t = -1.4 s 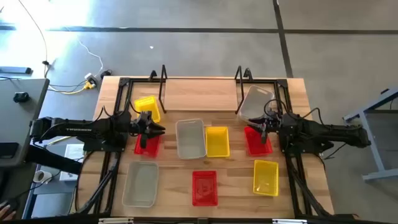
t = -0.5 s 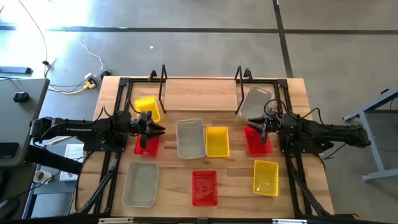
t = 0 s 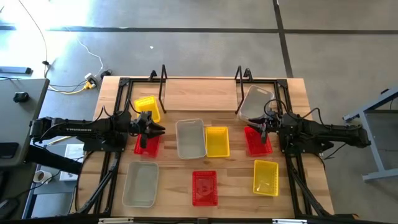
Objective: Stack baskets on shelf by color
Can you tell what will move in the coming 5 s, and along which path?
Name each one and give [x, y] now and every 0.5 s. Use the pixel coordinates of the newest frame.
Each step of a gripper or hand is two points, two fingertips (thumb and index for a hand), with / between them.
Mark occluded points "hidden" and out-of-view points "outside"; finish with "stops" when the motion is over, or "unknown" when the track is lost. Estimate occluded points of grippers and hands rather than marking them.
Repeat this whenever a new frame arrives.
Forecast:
robot's right gripper: [247, 124]/[248, 121] [247, 124]/[248, 121] [247, 124]/[248, 121] [247, 124]/[248, 121] [247, 124]/[248, 120] [247, 120]/[248, 116] [252, 111]/[254, 105] [250, 110]/[254, 104] [247, 119]/[251, 113] [245, 121]/[250, 116] [246, 123]/[250, 118]

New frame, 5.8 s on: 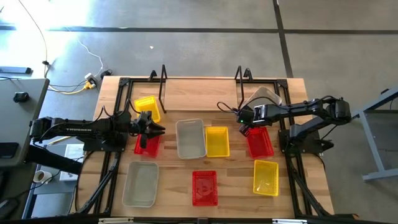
gray plastic basket: [259, 104] [263, 101] [272, 88] [252, 80] [231, 72] [227, 82] [225, 88] stops
robot's right gripper: [249, 120]/[249, 120] [251, 117]/[251, 117] [255, 102]/[255, 102] [249, 83]/[249, 83] [228, 95]/[228, 95] [224, 104]/[224, 104] [224, 108]/[224, 108] [224, 108]/[224, 108] [223, 108]/[223, 108] [223, 107]/[224, 103] [223, 104]/[224, 100]

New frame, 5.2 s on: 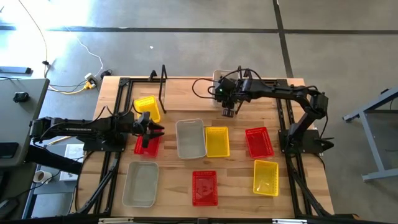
robot's left gripper: [164, 129]/[164, 134] [160, 128]/[161, 134] [156, 126]/[157, 130] [151, 125]/[153, 128] [138, 126]/[143, 129] [136, 126]/[141, 129] [135, 132]/[140, 135] [135, 134]/[140, 137] [137, 137]/[142, 140] [138, 139]/[139, 139] [144, 136]/[145, 136]

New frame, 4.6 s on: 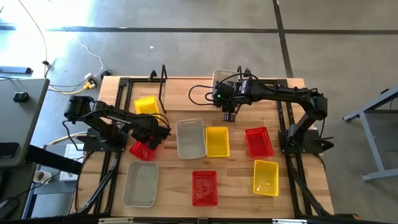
red plastic basket: [147, 144] [153, 142] [158, 141] [160, 138] [166, 131] [172, 124] [180, 115] [190, 107] [197, 102] [201, 99] [201, 98]
robot's left gripper: [139, 138]/[139, 139] [146, 135]/[146, 135] [150, 133]/[150, 133] [152, 129]/[153, 129] [153, 126]/[154, 126] [161, 118]/[161, 118] [170, 108]/[170, 108] [184, 100]/[184, 100] [190, 96]/[190, 96] stops
robot's right gripper: [223, 107]/[223, 102] [223, 107]/[223, 102] [223, 107]/[223, 102] [222, 109]/[223, 104] [222, 110]/[222, 106] [217, 119]/[217, 114] [212, 130]/[211, 125] [201, 137]/[199, 132] [197, 128]/[196, 123] [199, 116]/[198, 112] [199, 112]/[199, 112]

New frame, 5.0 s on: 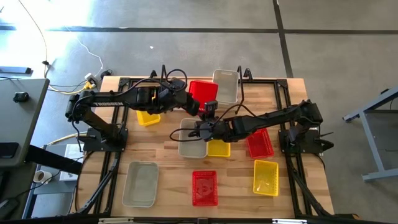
red plastic basket: [201, 98] [203, 96] [204, 97] [201, 96] [193, 92] [186, 89] [181, 83] [178, 77] [177, 90] [177, 92] [177, 93]
robot's left gripper: [191, 95]/[192, 96] [191, 95]/[194, 99] [191, 102]/[194, 106] [184, 101]/[187, 106] [171, 104]/[173, 109] [165, 111]/[167, 115] [161, 113]/[163, 117] stops
robot's right gripper: [199, 112]/[199, 112] [199, 112]/[199, 112] [199, 113]/[199, 113] [199, 113]/[199, 113] [190, 110]/[190, 110] [184, 103]/[184, 103] [179, 99]/[179, 99] [177, 92]/[177, 92] [176, 105]/[176, 105] stops

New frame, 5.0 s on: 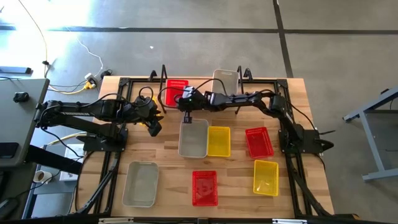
yellow plastic basket: [147, 111] [147, 111] [147, 111] [147, 111] [147, 111] [147, 111] [147, 111] [147, 111] [146, 113] [142, 101] [139, 90]
hand on the right: outside outside [371, 170]/[367, 176] [331, 102]/[326, 107] [314, 42]/[310, 50] [317, 13]/[314, 19] outside outside outside outside outside
robot's left gripper: [161, 113]/[163, 117] [161, 113]/[163, 117] [161, 113]/[163, 118] [161, 116]/[163, 120] [159, 117]/[162, 121] [156, 120]/[159, 124] [154, 120]/[157, 124] [153, 121]/[155, 125] [153, 122]/[153, 122] [150, 120]/[150, 120] [147, 106]/[147, 106]
robot's right gripper: [176, 106]/[176, 106] [176, 106]/[177, 103] [176, 105]/[176, 102] [183, 110]/[183, 106] [193, 106]/[193, 101] [200, 101]/[201, 96] [201, 102]/[201, 97] [202, 103]/[203, 98] [212, 99]/[213, 94] [214, 88]/[216, 83] [214, 91]/[216, 87]

